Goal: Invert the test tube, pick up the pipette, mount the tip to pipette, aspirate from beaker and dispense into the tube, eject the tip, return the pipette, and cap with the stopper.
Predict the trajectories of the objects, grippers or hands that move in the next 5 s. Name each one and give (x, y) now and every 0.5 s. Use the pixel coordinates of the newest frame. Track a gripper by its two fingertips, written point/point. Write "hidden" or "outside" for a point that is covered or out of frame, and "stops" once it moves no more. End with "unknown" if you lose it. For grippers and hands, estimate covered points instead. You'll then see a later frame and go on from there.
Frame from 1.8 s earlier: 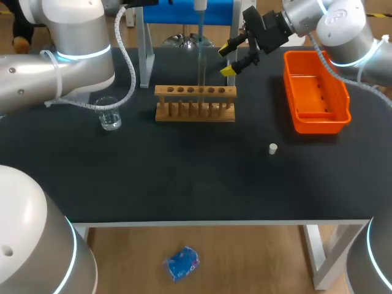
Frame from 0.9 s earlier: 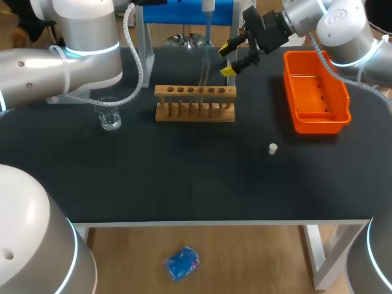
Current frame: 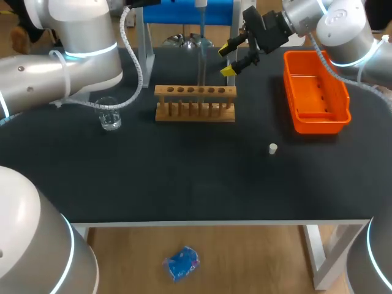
white and blue pipette: (201, 0) (199, 1) (199, 3) (200, 5) (200, 7) (201, 10) (201, 13) (201, 15) (201, 16) stops
robot's left gripper: outside outside outside outside outside outside outside outside outside/(206, 2) stops

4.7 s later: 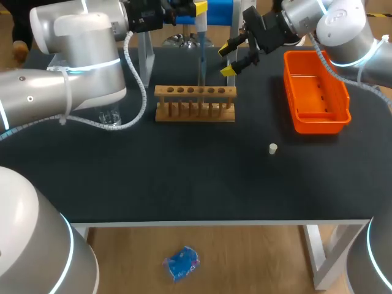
robot's right gripper: (220, 73)/(218, 56) (220, 72)/(218, 55) (235, 50)/(229, 30) (247, 11)/outside (250, 3)/outside outside outside outside outside outside outside

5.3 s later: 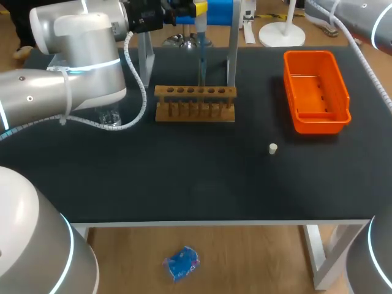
robot's right gripper: outside outside outside outside outside outside outside outside outside (252, 2)/outside (248, 45)/(240, 26)

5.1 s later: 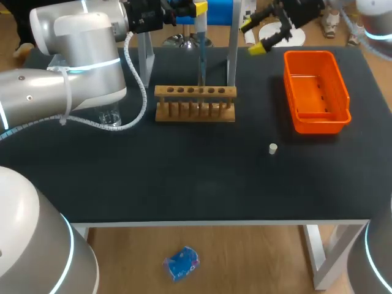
white and blue pipette: (201, 19) (201, 19) (201, 19) (201, 19) (202, 17) (202, 13) (201, 7) (200, 1) (200, 0) (202, 0) (206, 1)
robot's left gripper: (203, 0)/(207, 4) (203, 0)/(207, 4) (203, 0)/(207, 4) outside/(207, 3) outside/(209, 3) outside outside outside outside outside outside
robot's right gripper: (247, 51)/(240, 32) (245, 70)/(241, 50) (245, 71)/(241, 51) (245, 71)/(241, 51) (245, 71)/(241, 51) (245, 71)/(241, 51) (245, 71)/(241, 51) (245, 71)/(241, 51) (245, 71)/(241, 51) (245, 71)/(241, 51) (246, 67)/(242, 46)

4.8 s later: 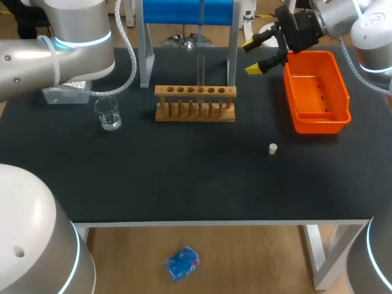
white and blue pipette: (202, 0) (212, 2) (221, 9) (221, 30) (221, 38) (221, 46) (221, 53) (222, 56) (221, 57) (221, 57) (224, 57)
robot's left gripper: outside outside outside (226, 14)/(228, 22) (224, 16)/(225, 23) (227, 34)/(228, 41) (228, 38)/(230, 45) (228, 40)/(229, 47) stops
robot's right gripper: (245, 71)/(241, 51) (257, 57)/(252, 34) (267, 65)/(261, 37) (265, 86)/(258, 59) (266, 87)/(260, 60) (259, 76)/(252, 52) (237, 74)/(228, 51) (224, 73)/(214, 51) (215, 73)/(207, 52) (212, 66)/(209, 59) (212, 66)/(209, 59)

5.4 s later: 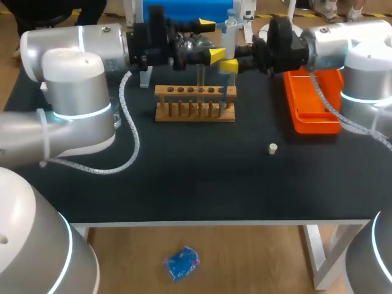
white and blue pipette: (228, 55) (260, 44) (296, 34) (320, 34) (337, 41) (347, 43) stops
robot's left gripper: (216, 26)/(225, 49) (213, 28)/(222, 49) (222, 27)/(232, 47) (232, 23)/(242, 41) (242, 18)/(252, 37) (247, 16)/(257, 34) (263, 7)/(275, 24) outside/(302, 16) outside/(306, 15) outside/(314, 9) outside
robot's right gripper: (218, 64)/(216, 58) (251, 55)/(249, 48) (285, 42)/(284, 35) (320, 43)/(320, 37) (338, 50)/(338, 44) (334, 46)/(335, 40) stops

